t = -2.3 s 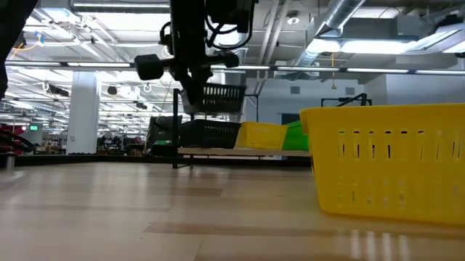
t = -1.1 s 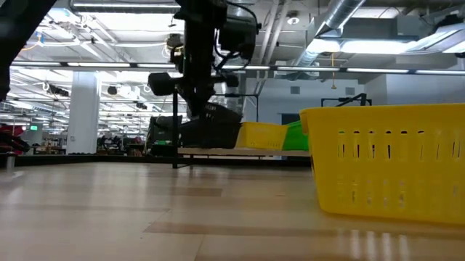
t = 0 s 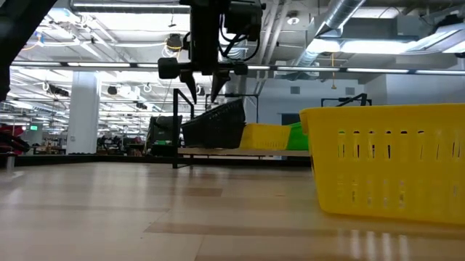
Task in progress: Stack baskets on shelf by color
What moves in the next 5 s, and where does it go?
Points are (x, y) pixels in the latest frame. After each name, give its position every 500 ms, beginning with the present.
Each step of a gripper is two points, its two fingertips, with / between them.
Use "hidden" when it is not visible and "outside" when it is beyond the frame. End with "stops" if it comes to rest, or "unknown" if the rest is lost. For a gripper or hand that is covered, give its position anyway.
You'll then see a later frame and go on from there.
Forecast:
black plastic basket: (215, 120) (214, 121) (214, 121) (214, 121) (214, 121) (214, 129) stops
robot's left gripper: (196, 102)/(210, 101) (220, 66)/(237, 62) outside outside outside outside outside outside (224, 16)/(246, 9) (252, 95)/(277, 92) (188, 13)/outside
robot's right gripper: outside outside outside (229, 40)/(229, 40) (228, 80)/(228, 80) (226, 101)/(226, 101) (246, 35)/(246, 35) outside outside stops

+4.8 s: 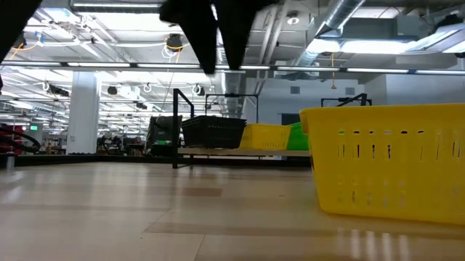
yellow plastic basket: hidden hidden hidden hidden hidden hidden hidden hidden hidden (1, 107) (151, 32)
robot's left gripper: (210, 75)/(231, 71) outside outside outside outside outside outside outside outside outside (168, 23)/(168, 23)

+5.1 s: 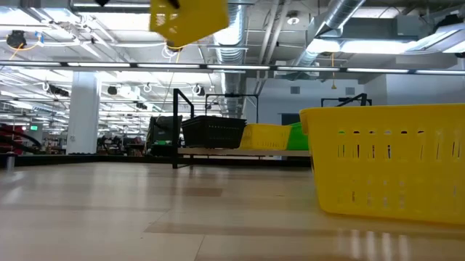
yellow plastic basket: (189, 13) (213, 30) (231, 36) (238, 31) (247, 29) (258, 22) (268, 20) (275, 29) (275, 33) (269, 62) (264, 89)
robot's left gripper: (177, 10)/(177, 10) (206, 21)/(206, 21) (219, 37)/(219, 37) (227, 30)/(227, 30) (230, 30)/(230, 30) (239, 14)/(239, 13) (244, 1)/outside outside outside outside outside
robot's right gripper: outside outside (258, 4)/(262, 5) (248, 19)/(261, 20) (258, 27)/(265, 25) (270, 23)/(270, 23) (272, 28)/(272, 28) (279, 40)/(279, 40) (274, 28)/(274, 28) (266, 73)/(266, 73) (255, 102)/(255, 102)

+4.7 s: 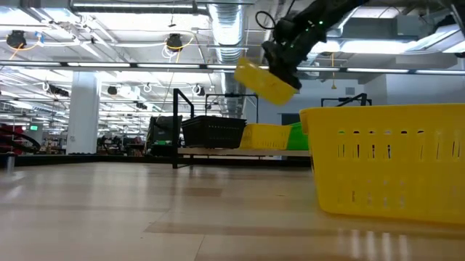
yellow plastic basket: (266, 81) (263, 94) (261, 107) (260, 110) (258, 110) (262, 111) (263, 115) (263, 120) (263, 124) stops
robot's right gripper: (262, 89)/(262, 89) (256, 110)/(256, 110) (261, 114)/(261, 114) (262, 115)/(262, 115) (261, 115)/(261, 115) (266, 116)/(266, 116) (266, 126)/(266, 126) (264, 126)/(266, 127) (259, 123)/(266, 126) (249, 85)/(256, 90) (248, 87)/(248, 87)

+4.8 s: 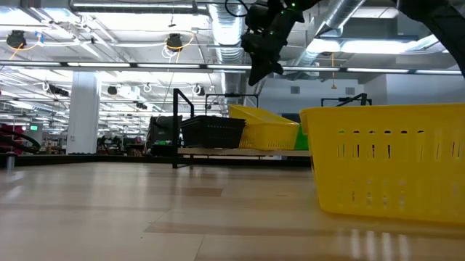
yellow plastic basket: (263, 124) (263, 124) (263, 124) (263, 124) (263, 124) (268, 130) (271, 133) stops
robot's left gripper: outside outside outside outside outside outside outside outside (176, 6)/outside (210, 66)/(228, 52) (218, 61)/(239, 52)
robot's right gripper: (249, 84)/(250, 84) (250, 98)/(250, 98) (249, 108)/(249, 108) (244, 106)/(244, 106) (238, 90)/(238, 90) (246, 108)/(246, 108) (244, 97)/(244, 97) (282, 23)/(282, 23) outside outside outside

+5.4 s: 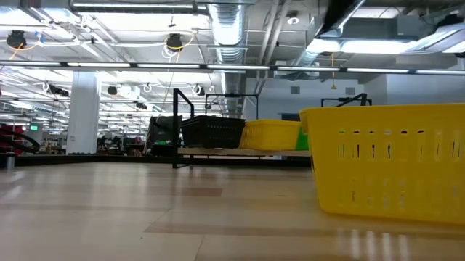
robot's left gripper: outside outside (172, 20)/(188, 16) (209, 75)/(225, 66) (216, 77)/(231, 65) (218, 76)/(229, 66) (225, 95)/(229, 93) (226, 114)/(228, 116) (214, 120)/(220, 121) (215, 124)/(219, 125) (214, 124)/(214, 124)
robot's right gripper: (323, 30)/(323, 30) (264, 81)/(264, 81) outside outside outside outside outside outside outside stops

